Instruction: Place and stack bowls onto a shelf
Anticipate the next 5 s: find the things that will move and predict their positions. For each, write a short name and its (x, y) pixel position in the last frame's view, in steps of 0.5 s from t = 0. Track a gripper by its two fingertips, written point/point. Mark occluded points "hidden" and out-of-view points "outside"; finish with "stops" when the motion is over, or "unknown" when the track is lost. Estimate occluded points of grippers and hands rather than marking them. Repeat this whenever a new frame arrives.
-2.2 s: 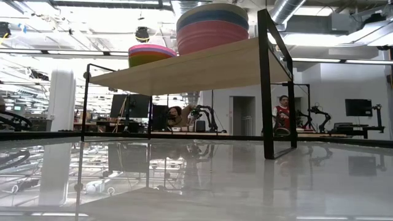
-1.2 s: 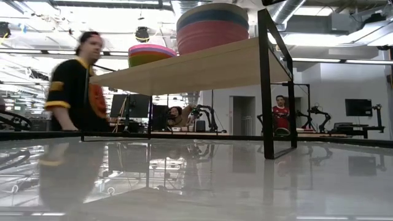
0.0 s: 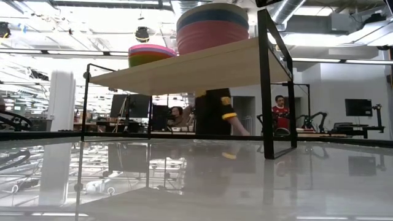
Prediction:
dark green bowl: hidden hidden hidden hidden hidden (201, 0) (206, 7) (210, 11) (213, 13) (216, 14) (216, 14)

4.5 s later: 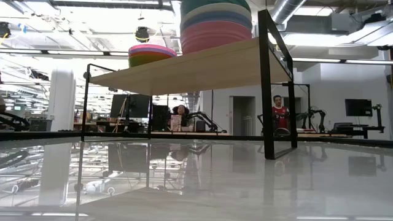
left gripper: outside outside outside outside outside outside outside outside outside (95, 33)/(93, 25) (100, 49)/(97, 41)
right gripper: outside outside outside outside outside outside outside outside outside (314, 37)/(315, 33) (312, 50)/(313, 46)

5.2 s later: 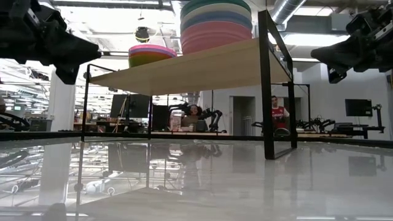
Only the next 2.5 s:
right gripper: (311, 55)/(312, 51) (314, 33)/(316, 29) (314, 37)/(316, 33) (313, 54)/(314, 49) stops

